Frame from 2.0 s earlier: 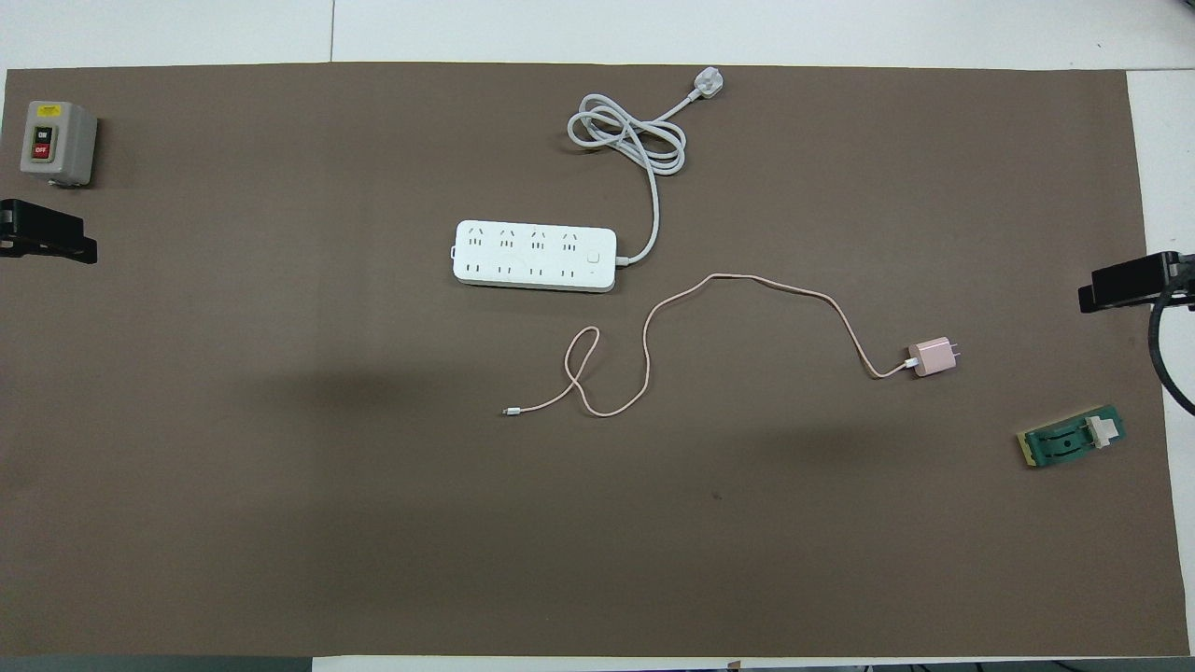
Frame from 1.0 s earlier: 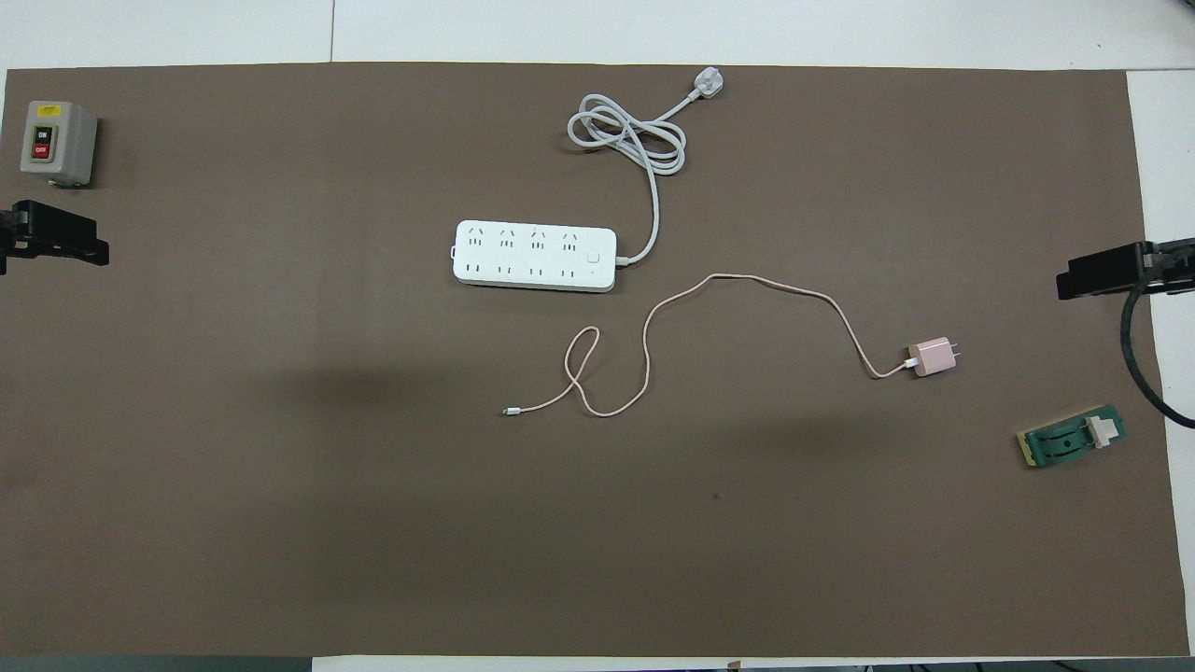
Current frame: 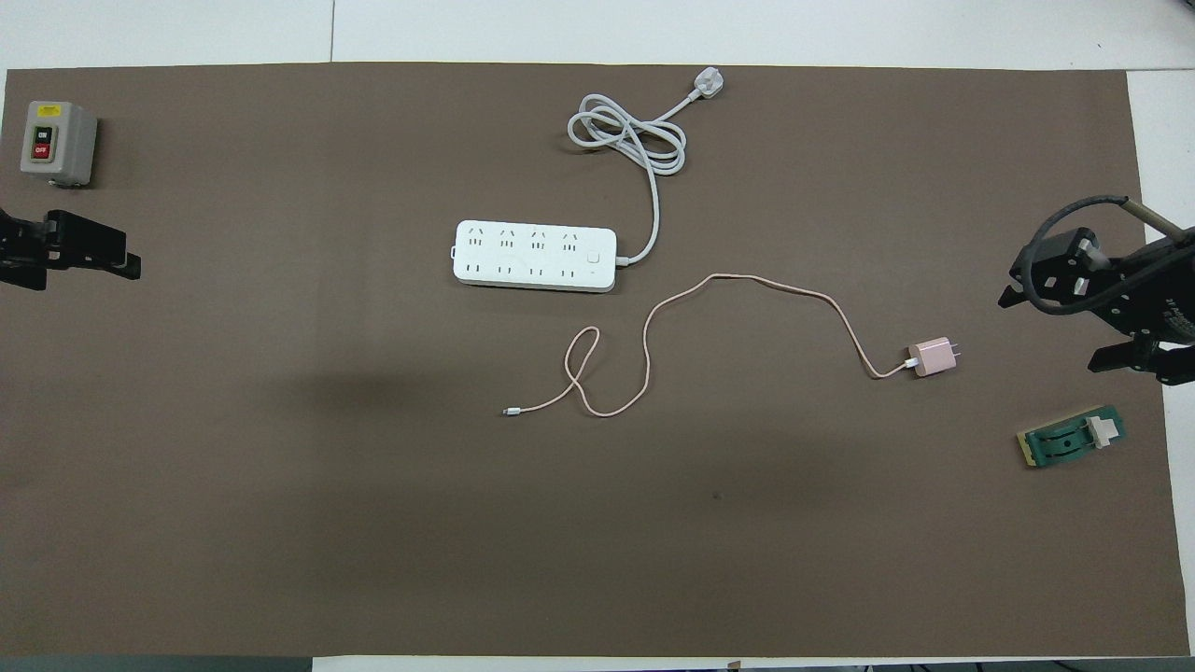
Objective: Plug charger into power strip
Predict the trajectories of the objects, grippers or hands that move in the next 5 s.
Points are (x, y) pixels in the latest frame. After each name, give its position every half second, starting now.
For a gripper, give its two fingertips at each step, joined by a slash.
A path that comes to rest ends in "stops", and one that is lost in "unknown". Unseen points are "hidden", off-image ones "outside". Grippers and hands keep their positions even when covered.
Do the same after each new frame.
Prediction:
robot's left gripper: (128, 268)/(39, 279) (151, 255)/(61, 263) (253, 203)/(197, 227) (327, 133)/(307, 177) (386, 116)/(392, 162) (426, 130)/(450, 175) (461, 175)/(492, 212) (487, 207)/(512, 235) (503, 231)/(514, 254) (502, 230)/(510, 253) (513, 237)/(520, 258)
robot's right gripper: (1090, 359)/(1006, 300) (1053, 411)/(985, 341) (1055, 412)/(1004, 334) (1011, 392)/(983, 313) (991, 383)/(972, 310) (971, 384)/(952, 314) (962, 377)/(942, 310) (953, 387)/(933, 322) stops

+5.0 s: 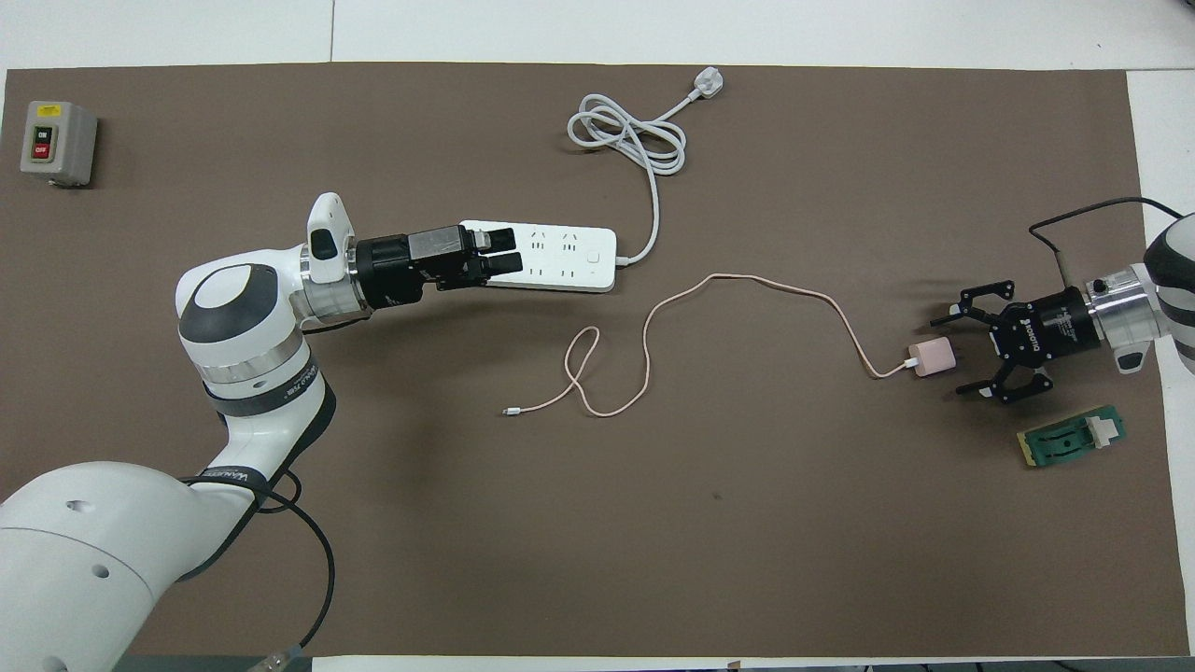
pink charger with cable: (932, 357) (932, 357) (933, 358) (929, 356) (903, 335) (849, 299) (729, 252) (631, 239) (605, 245) (579, 251) (569, 260)
robot's left gripper: (511, 236)/(518, 257) (550, 254)/(553, 273) (575, 258)/(577, 277) (580, 258)/(581, 277) (579, 258)/(579, 276) (564, 248)/(565, 265) stops
robot's right gripper: (954, 388)/(930, 327) (950, 388)/(927, 328) (935, 379)/(921, 344) (930, 375)/(918, 345) (919, 354)/(908, 322) (850, 319)/(840, 284) (726, 273)/(721, 235) (620, 262)/(621, 222) (587, 271)/(588, 231) (575, 274)/(578, 235) (562, 278)/(566, 240)

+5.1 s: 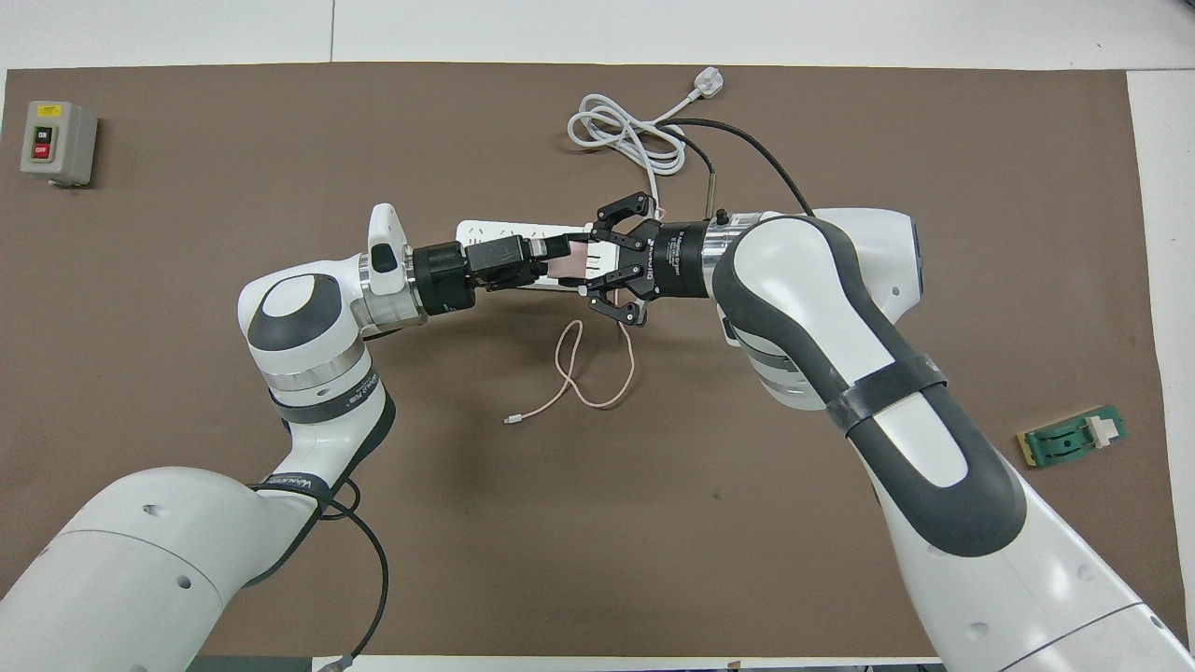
robot's right gripper: (563, 279)/(566, 242) (568, 283)/(570, 245) (571, 298)/(570, 260) (587, 282)/(584, 244) stops

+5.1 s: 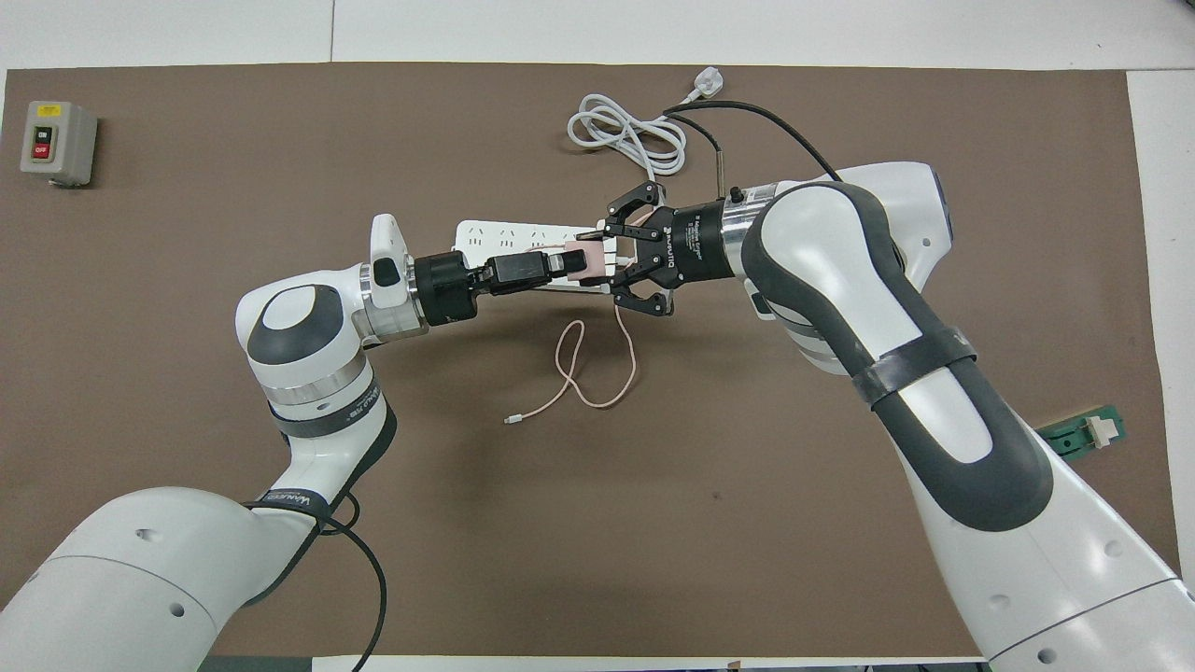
pink charger with cable: (584, 259) (585, 259) (586, 259) (578, 251) (519, 194) (422, 162) (320, 177) (281, 235) (334, 259) (352, 263) (366, 243)
robot's left gripper: (581, 255)/(580, 259) (581, 255)/(580, 258) (584, 256)/(582, 260) (579, 252)/(578, 255) (519, 190)/(516, 195) (423, 145)/(414, 156) (318, 166)/(301, 179) (272, 228)/(248, 241) (361, 250)/(340, 271) (358, 252)/(340, 275) (363, 225)/(355, 251)
robot's right gripper: (583, 280)/(581, 242) (584, 280)/(581, 242) (589, 291)/(585, 228) (594, 297)/(589, 221) (616, 278)/(599, 200) (724, 252)/(694, 174) (887, 251)/(833, 183) (918, 263)/(849, 202) (1110, 300)/(1012, 268) (1145, 301)/(1039, 284) (1188, 291)/(1078, 279)

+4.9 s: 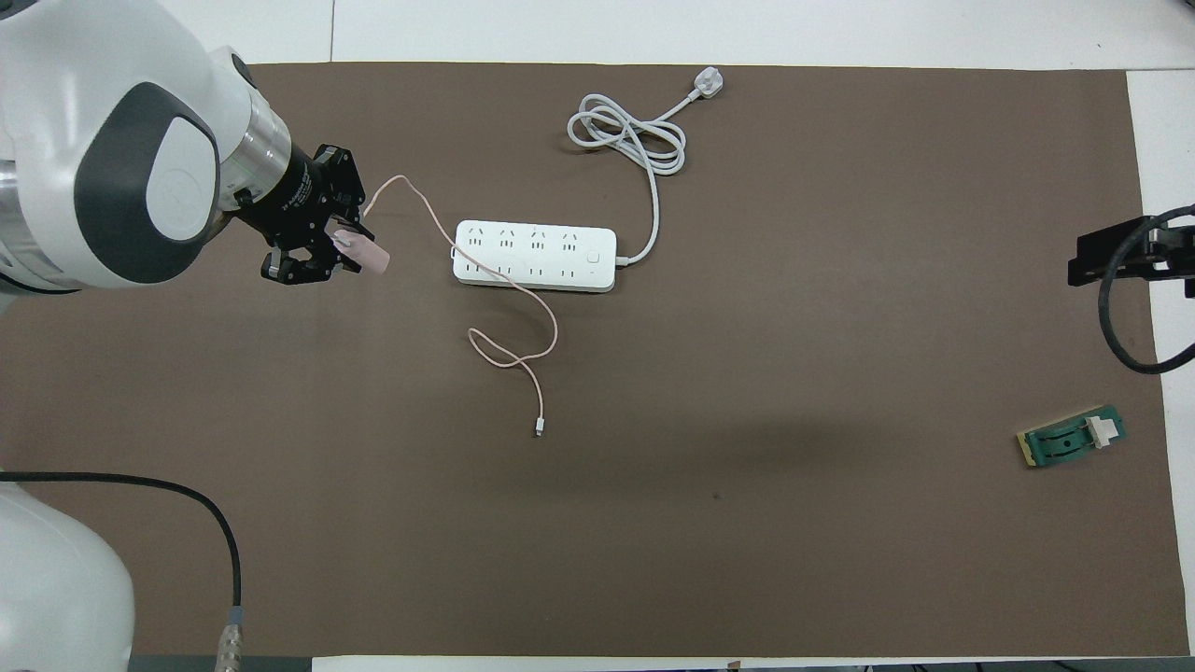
pink charger with cable: (362, 250) (381, 217) (410, 224) (437, 224) (468, 238) (471, 247) (459, 257) (463, 265) (464, 265) stops
robot's left gripper: (363, 238)/(352, 263) (371, 202)/(370, 228) (403, 214)/(404, 237) (430, 214)/(431, 237) (464, 226)/(464, 249) (466, 236)/(466, 258) (451, 247)/(451, 270) (456, 253)/(455, 275) (457, 253)/(456, 275) (463, 251)/(462, 274) (467, 250)/(465, 272)
robot's right gripper: (1186, 286)/(1076, 275) outside/(1114, 281) outside/(1123, 286) outside/(1118, 284) stops

